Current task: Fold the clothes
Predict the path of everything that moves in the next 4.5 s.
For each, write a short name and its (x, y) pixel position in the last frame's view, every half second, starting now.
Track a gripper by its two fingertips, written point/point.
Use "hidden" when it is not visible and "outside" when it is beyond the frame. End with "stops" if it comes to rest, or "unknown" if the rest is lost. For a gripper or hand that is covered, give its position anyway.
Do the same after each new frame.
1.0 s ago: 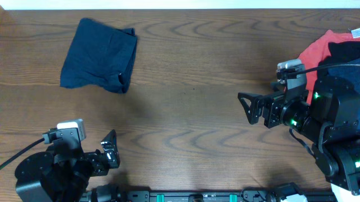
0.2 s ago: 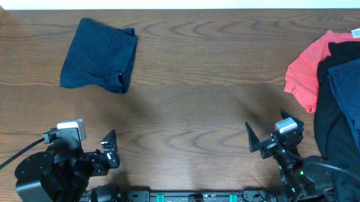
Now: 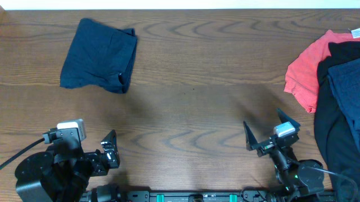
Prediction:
robot's left gripper: (79, 135)/(115, 132) (79, 135)/(115, 132) (79, 135)/(115, 132) (80, 132)/(116, 130) (92, 109)/(128, 115) (99, 110)/(132, 117) (108, 111)/(138, 116) stops
robot's right gripper: (245, 121)/(276, 109) (237, 124)/(265, 110) stops

